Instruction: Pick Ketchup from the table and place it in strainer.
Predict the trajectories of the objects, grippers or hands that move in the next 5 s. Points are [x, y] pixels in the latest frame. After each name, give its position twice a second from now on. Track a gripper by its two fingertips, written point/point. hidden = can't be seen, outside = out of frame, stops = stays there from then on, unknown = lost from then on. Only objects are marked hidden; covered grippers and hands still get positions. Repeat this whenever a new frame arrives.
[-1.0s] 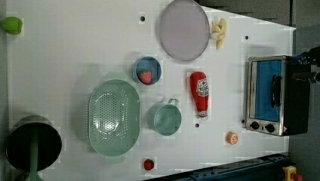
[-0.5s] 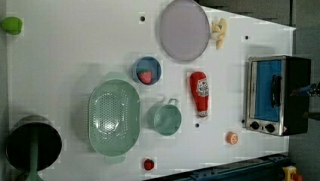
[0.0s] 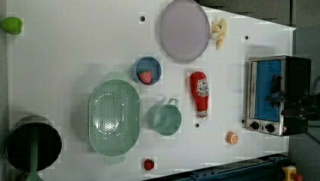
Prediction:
red plush ketchup bottle: [200, 93] [200, 93] [200, 93] [200, 93] [199, 93] [207, 92] [221, 90] [232, 86] [204, 96] [152, 116] [119, 128]
black robot gripper: [265, 99]/[281, 113] [230, 107]/[237, 107] [214, 103]/[222, 104] [201, 103]/[208, 103] [196, 100]/[200, 101] [201, 98]/[205, 98] [216, 96]/[221, 96] [225, 94]/[232, 96] [196, 105]/[205, 107] [143, 125]/[153, 127] [110, 139]/[118, 140]

